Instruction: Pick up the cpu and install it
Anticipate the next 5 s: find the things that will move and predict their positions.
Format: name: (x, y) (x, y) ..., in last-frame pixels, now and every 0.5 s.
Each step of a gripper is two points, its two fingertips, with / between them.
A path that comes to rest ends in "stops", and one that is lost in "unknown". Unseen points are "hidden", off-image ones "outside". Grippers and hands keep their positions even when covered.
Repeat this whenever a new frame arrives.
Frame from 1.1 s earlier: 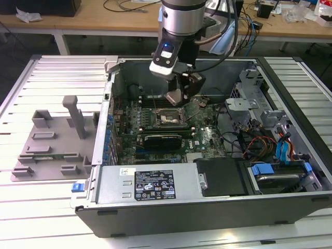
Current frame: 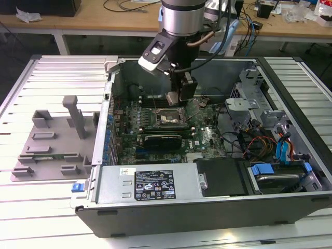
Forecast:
square silver CPU: (174, 99) (174, 99) (174, 100) (174, 101) (174, 101) (174, 102) (174, 102) (173, 103) (173, 105) (172, 107) (172, 109)
gripper: (181, 107)/(176, 95) (180, 107)/(177, 95) (179, 108)/(178, 96) (179, 109)/(178, 97) (179, 110)/(177, 98) (180, 110)/(176, 99) (180, 111)/(176, 99) (180, 112)/(175, 100) (179, 112)/(175, 101) (177, 116)/(174, 104) (176, 117)/(174, 106)

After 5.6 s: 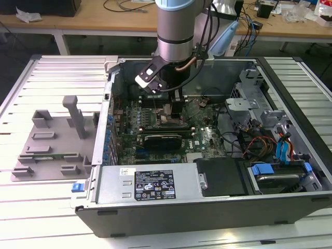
gripper: (175, 118)/(173, 107) (174, 120)/(172, 109) (174, 121)/(172, 110) (173, 122)/(171, 111) (173, 122)/(171, 111) (173, 123)/(171, 112) stops

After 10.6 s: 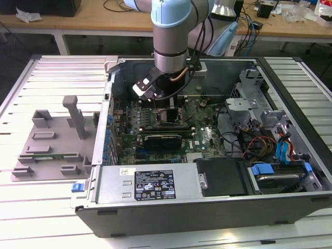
gripper: (171, 123)/(170, 113) (171, 123)/(170, 113) (171, 124)/(170, 113) (171, 124)/(170, 113) (171, 124)/(170, 113) (171, 124)/(170, 111) (171, 122)/(170, 110) (171, 121)/(170, 109) (171, 116)/(170, 115) stops

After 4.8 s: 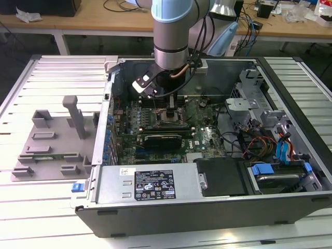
gripper: (170, 116)/(170, 116) (170, 117)/(170, 117) (170, 117)/(170, 117) (170, 116)/(170, 116) (171, 110)/(171, 109) (171, 107)/(171, 107) (171, 106)/(171, 106) (171, 106)/(171, 106) (171, 105)/(171, 105) (171, 104)/(171, 104) (172, 100)/(172, 99)

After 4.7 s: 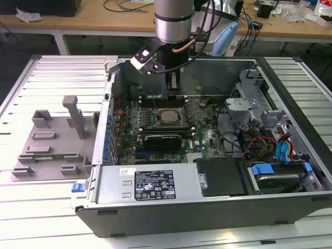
metal CPU retention bracket: (192, 109) (192, 109) (192, 109) (192, 109) (192, 109) (192, 109) (192, 109) (192, 109) (191, 109) (187, 108) (181, 107)
gripper: (172, 102)/(172, 102) (176, 99)/(176, 99) (188, 99)/(188, 99) (200, 99)/(199, 99) (206, 99)/(206, 99) (206, 103)/(206, 103) (205, 106)/(205, 106) (203, 108)/(203, 108) (201, 107)/(201, 107) (197, 107)/(197, 106) (187, 107)/(187, 107)

